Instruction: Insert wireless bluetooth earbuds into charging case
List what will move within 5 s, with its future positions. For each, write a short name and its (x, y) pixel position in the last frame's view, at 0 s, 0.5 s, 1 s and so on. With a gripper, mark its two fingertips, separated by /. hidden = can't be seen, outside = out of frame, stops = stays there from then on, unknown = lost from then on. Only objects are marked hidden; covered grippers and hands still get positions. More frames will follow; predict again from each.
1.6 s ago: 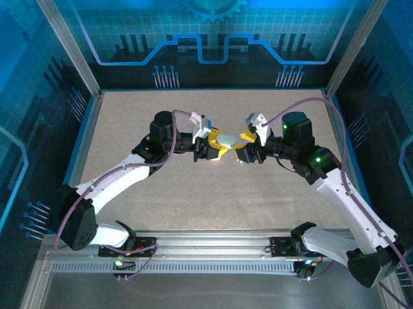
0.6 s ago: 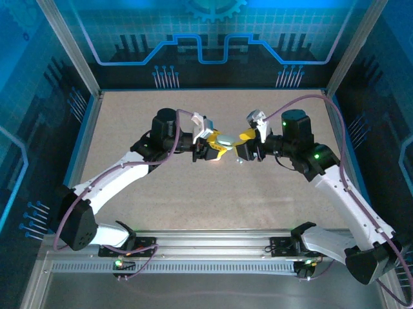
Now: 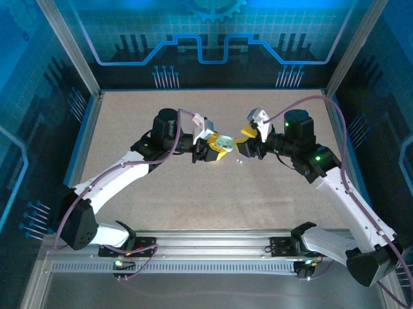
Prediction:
mint green charging case: (225, 143) (226, 146) (227, 148) (228, 149) (227, 148) (227, 147) (228, 146) (228, 146) (230, 142) (226, 140) (220, 136)
robot's left gripper: (225, 142)/(226, 150) (229, 148)/(229, 157) (229, 149)/(228, 158) (229, 148)/(229, 161) (230, 145)/(231, 160) (232, 145)/(232, 160) (232, 146)/(232, 158) (232, 148)/(232, 157) (232, 145)/(233, 154) (227, 144)/(230, 152) (219, 135)/(223, 144)
robot's right gripper: (235, 137)/(243, 129) (230, 139)/(235, 131) (230, 141)/(232, 136) (231, 140)/(232, 138) (233, 135)/(234, 133) (232, 135)/(233, 133) (232, 135)/(233, 133) (233, 135)/(234, 133) (237, 131)/(244, 124) (259, 117)/(267, 114) (251, 150)/(257, 153)

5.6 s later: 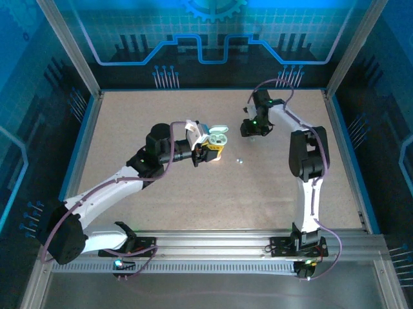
robot's left gripper: (218, 136)/(222, 145) (218, 136)/(222, 145) (218, 136)/(222, 145) (218, 137)/(222, 145) (218, 137)/(222, 145) (219, 137)/(223, 146) (219, 137)/(223, 146) (219, 137)/(223, 146) (219, 137)/(223, 146) (219, 137)/(222, 146) (209, 132)/(214, 140)
robot's right gripper: (245, 133)/(252, 133) (245, 136)/(251, 135) (247, 140)/(252, 138) (248, 143)/(254, 141) (250, 142)/(254, 141) (250, 142)/(255, 141) (250, 143)/(255, 142) (250, 143)/(254, 142) (250, 142)/(254, 142) (245, 139)/(247, 140) (236, 123)/(237, 124)

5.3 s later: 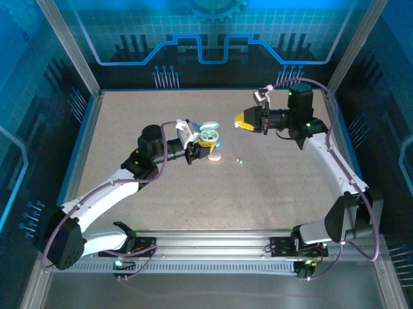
mint green earbud: (236, 125) (229, 128) (223, 136) (220, 137) (219, 138) (219, 138) (219, 138) (220, 135) (216, 133) stops
robot's left gripper: (209, 132)/(214, 140) (213, 132)/(217, 141) (216, 134)/(220, 143) (217, 135)/(221, 144) (217, 134)/(221, 143) (218, 134)/(222, 143) (219, 134)/(223, 143) (217, 132)/(221, 140) (212, 130)/(217, 138) stops
robot's right gripper: (235, 118)/(236, 120) (226, 123)/(227, 125) (222, 130)/(223, 131) (221, 132)/(222, 132) (219, 131)/(221, 132) (220, 132)/(224, 131) (220, 131)/(226, 131) (236, 130)/(243, 128) (245, 148)/(251, 151) (229, 163)/(237, 165) (233, 159)/(241, 161)

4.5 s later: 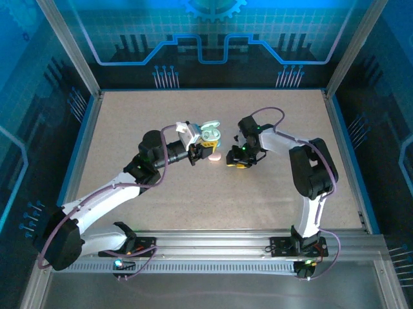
mint green earbud: hidden (239, 161) (239, 161) (239, 160) (238, 160) (238, 160) (237, 160) (238, 160) (237, 153) (237, 146) (236, 141)
robot's left gripper: (211, 131)/(216, 139) (211, 131)/(216, 140) (211, 131)/(216, 140) (211, 131)/(216, 140) (211, 131)/(216, 140) (211, 132)/(216, 140) (211, 132)/(216, 140) (211, 132)/(216, 140) (212, 133)/(217, 141) (214, 134)/(219, 141) (218, 135)/(223, 143)
robot's right gripper: (229, 163)/(237, 165) (233, 159)/(241, 161) (236, 157)/(245, 158) (234, 153)/(241, 155) (233, 154)/(239, 154) (234, 155)/(238, 155) (234, 156)/(239, 156) (235, 155)/(238, 155) (240, 148)/(242, 148) (240, 137)/(243, 138) (229, 131)/(232, 133)

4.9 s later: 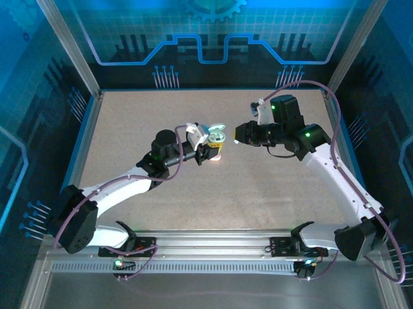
mint green charging case: (217, 134) (218, 134) (219, 135) (220, 135) (220, 135) (220, 135) (220, 136) (220, 137) (221, 139) (224, 140) (229, 140)
robot's left gripper: (216, 134)/(221, 141) (221, 136)/(226, 144) (221, 134)/(227, 142) (222, 134)/(227, 142) (221, 133)/(227, 140) (221, 133)/(227, 140) (221, 133)/(227, 140) (221, 132)/(226, 140) (222, 135)/(227, 143) stops
robot's right gripper: (234, 132)/(237, 133) (218, 130)/(220, 131) (213, 129)/(216, 130) (214, 129)/(217, 129) (214, 128)/(217, 129) (215, 129)/(218, 130) (215, 130)/(221, 131) (219, 129)/(227, 130) (224, 114)/(233, 115) (224, 134)/(230, 138) (225, 136)/(227, 138)

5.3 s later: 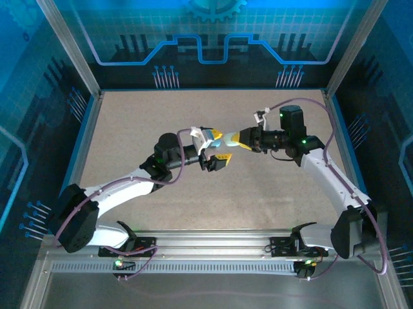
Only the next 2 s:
mint green charging case: (231, 140) (230, 165) stops
robot's left gripper: (221, 134)/(230, 152) (184, 133)/(205, 148) (143, 138)/(167, 139) (127, 150)/(150, 149) (129, 144)/(151, 143)
robot's right gripper: (235, 137)/(237, 140) (232, 161)/(235, 164) (237, 160)/(250, 166) (269, 155)/(289, 154) (267, 144)/(289, 143)

